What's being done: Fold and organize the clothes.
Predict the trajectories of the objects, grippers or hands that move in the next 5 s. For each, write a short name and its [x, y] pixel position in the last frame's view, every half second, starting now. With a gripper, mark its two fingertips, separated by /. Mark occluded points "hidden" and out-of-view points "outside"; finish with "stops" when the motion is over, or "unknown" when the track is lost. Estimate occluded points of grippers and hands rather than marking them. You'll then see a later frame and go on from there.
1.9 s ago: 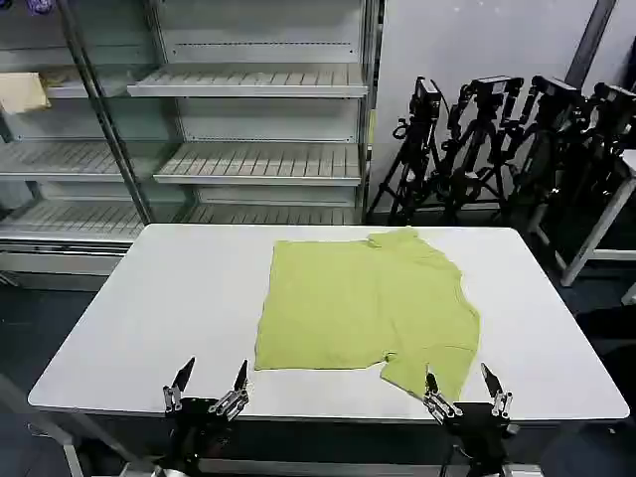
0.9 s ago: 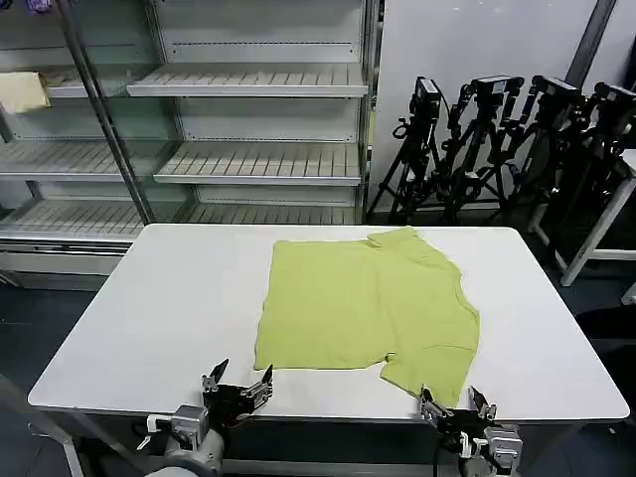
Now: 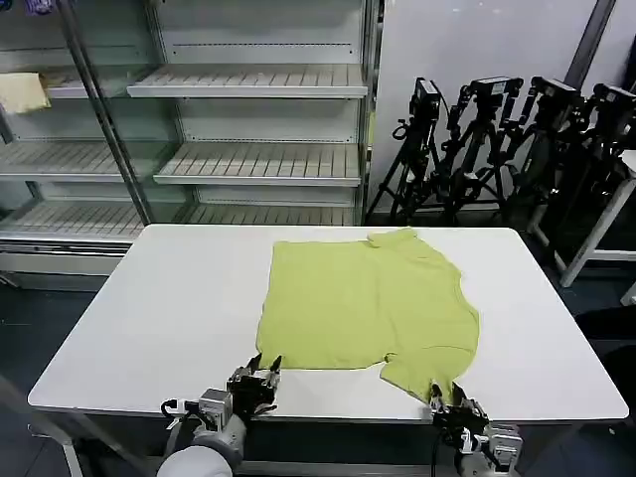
lime green t-shirt: [368, 310] [371, 314] [367, 324] [365, 312] [362, 303] [361, 300] [361, 300] [361, 300] [362, 301] [368, 307] [366, 324]
robot's left gripper: [270, 360]/[272, 360] [268, 362]/[270, 362] [252, 359]/[254, 359] [257, 346]/[259, 346] [257, 324]/[259, 324] [262, 310]/[264, 310] [242, 310]/[275, 311] [245, 330]/[278, 330] [266, 340]/[268, 340] [268, 348]/[269, 348] [262, 371]/[264, 371]
robot's right gripper: [437, 388]/[437, 388] [441, 390]/[441, 390] [456, 367]/[456, 367] [456, 327]/[456, 327] [452, 305]/[452, 305] [446, 299]/[448, 299] [429, 305]/[465, 301] [443, 322]/[480, 321] [459, 334]/[459, 334] [460, 340]/[460, 340] [461, 362]/[472, 362]

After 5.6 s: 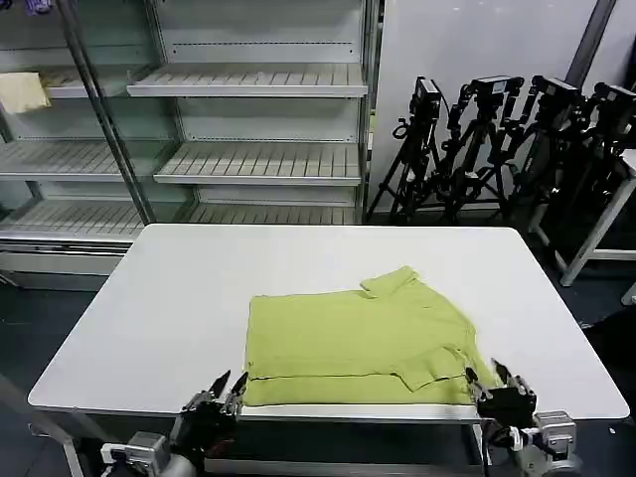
lime green t-shirt: [364, 345] [364, 345] [364, 345] [364, 345] [364, 344] [364, 343] [364, 342] [365, 345] [365, 354] [366, 363] [366, 365]
robot's left gripper: [214, 372]/[253, 374] [203, 343]/[241, 344] [219, 310]/[253, 310] [239, 291]/[271, 293] [259, 296]/[260, 296] [264, 298]/[265, 298] [261, 286]/[263, 286] [256, 292]/[258, 292] [252, 311]/[253, 312] [256, 344]/[258, 344] [239, 343]/[273, 350]
robot's right gripper: [455, 349]/[497, 344] [444, 297]/[481, 296] [416, 269]/[448, 269] [397, 259]/[426, 260] [408, 266]/[408, 266] [405, 268]/[405, 268] [413, 254]/[413, 254] [428, 257]/[428, 257] [446, 285]/[446, 285] [457, 324]/[457, 324] [442, 335]/[479, 333]

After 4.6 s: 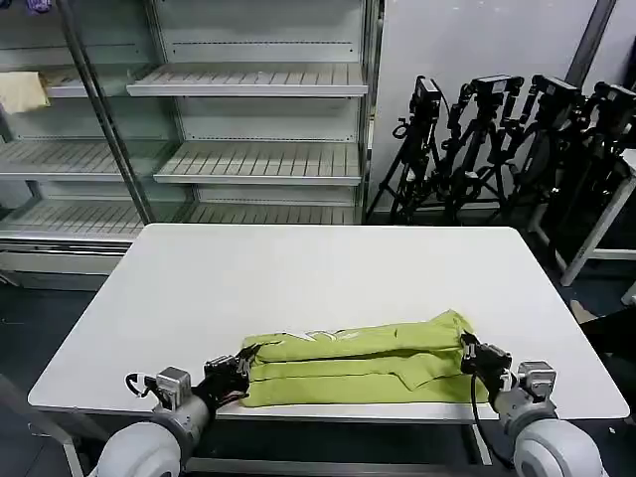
lime green t-shirt: [366, 365] [366, 365] [366, 365] [366, 365] [365, 365] [311, 358] [277, 353] [292, 352] [306, 351] [312, 353] [312, 354]
robot's left gripper: [241, 343]/[273, 351] [239, 345]/[273, 350] [246, 354]/[270, 352] [257, 359]/[259, 359] [257, 360]/[260, 359] [218, 341]/[221, 340] [156, 309]/[159, 308] [234, 298]/[236, 297] [312, 307]/[313, 305] [326, 326]/[346, 309] [285, 327]/[307, 311]
robot's right gripper: [444, 328]/[469, 327] [443, 336]/[482, 334] [447, 346]/[487, 344] [449, 350]/[491, 348] [454, 349]/[497, 348] [456, 346]/[500, 345] [457, 349]/[502, 348] [464, 357]/[510, 357] [460, 359]/[506, 359] [458, 357]/[504, 357] [452, 355]/[498, 355]

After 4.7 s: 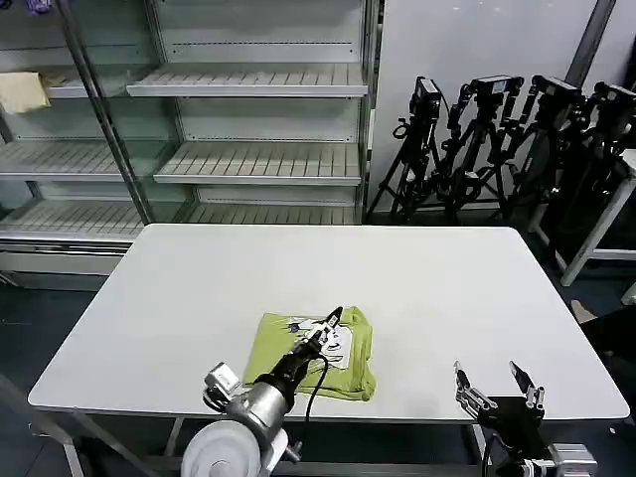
lime green t-shirt: [312, 354] [312, 354] [314, 354] [317, 354] [323, 354] [321, 352] [243, 336] [254, 333] [264, 331] [299, 331] [309, 331]
robot's left gripper: [321, 326]/[341, 308] [263, 332]/[286, 318] [257, 344]/[281, 330] [278, 334]/[280, 333] [277, 332]/[278, 331] [276, 324]/[277, 323] [203, 306]/[204, 305] [148, 266]/[149, 266] [273, 314]/[275, 314] [340, 305]/[372, 303] [328, 287]/[360, 286]
robot's right gripper: [456, 356]/[502, 356] [452, 355]/[497, 354] [458, 355]/[504, 355] [464, 357]/[511, 358] [465, 360]/[512, 361] [468, 360]/[517, 361] [458, 352]/[504, 353] [444, 343]/[489, 344] [447, 352]/[492, 354] [450, 355]/[495, 358] [454, 341]/[502, 341]

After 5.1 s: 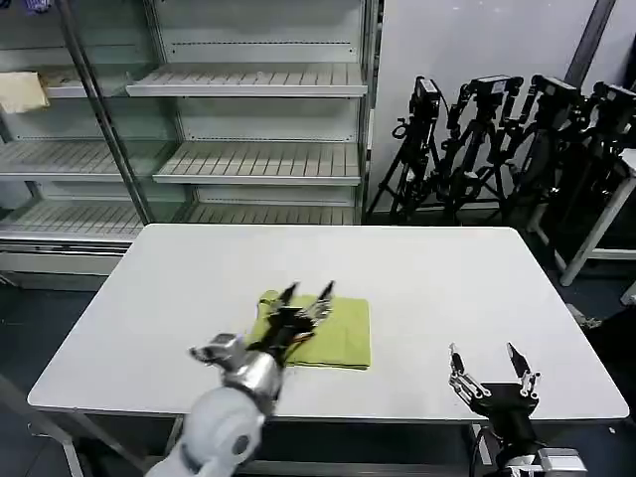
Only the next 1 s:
robot's left gripper: [304, 284]/[337, 283] [204, 303]/[243, 303] [181, 320]/[223, 320]
robot's right gripper: [453, 339]/[500, 338] [441, 328]/[488, 326] [437, 324]/[485, 321]

